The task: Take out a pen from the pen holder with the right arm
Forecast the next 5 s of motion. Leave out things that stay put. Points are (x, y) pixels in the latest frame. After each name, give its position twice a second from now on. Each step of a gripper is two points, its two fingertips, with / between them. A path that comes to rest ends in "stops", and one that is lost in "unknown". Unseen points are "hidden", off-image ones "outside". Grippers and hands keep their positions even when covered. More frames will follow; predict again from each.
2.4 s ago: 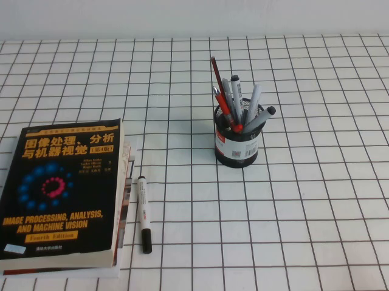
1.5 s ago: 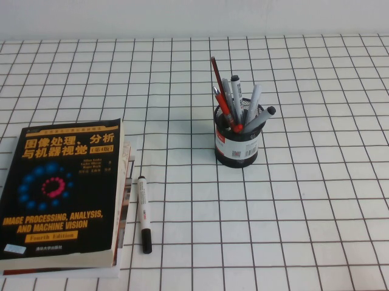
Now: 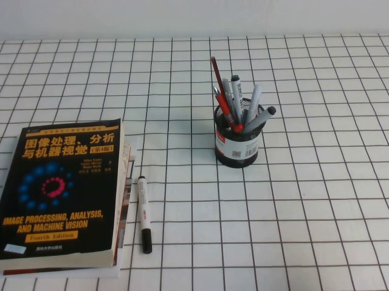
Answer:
white marker with black cap: (249, 128) (249, 128) (249, 128) (249, 128) (249, 128) (248, 128) (251, 121) (260, 105) (270, 89) (223, 156) (181, 210)
black robot gripper: outside outside (276, 122)/(301, 119) (266, 119)/(290, 117) (253, 110)/(277, 110) (251, 104)/(269, 104) (257, 94)/(269, 93) (270, 68)/(282, 66) (282, 42)/(295, 38) (221, 114)/(236, 112) (168, 172)/(184, 171)

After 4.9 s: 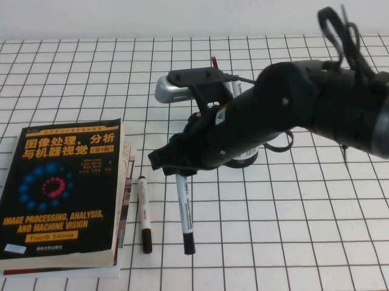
white marker with black cap: (185, 209) (167, 211) (157, 214) stops
black robot gripper: (172, 171)/(188, 170) (154, 175)/(170, 173) (144, 179)/(163, 176) (171, 183)/(191, 177) (242, 204)/(246, 183) (320, 261)/(309, 221) (356, 290)/(342, 245) outside outside outside outside

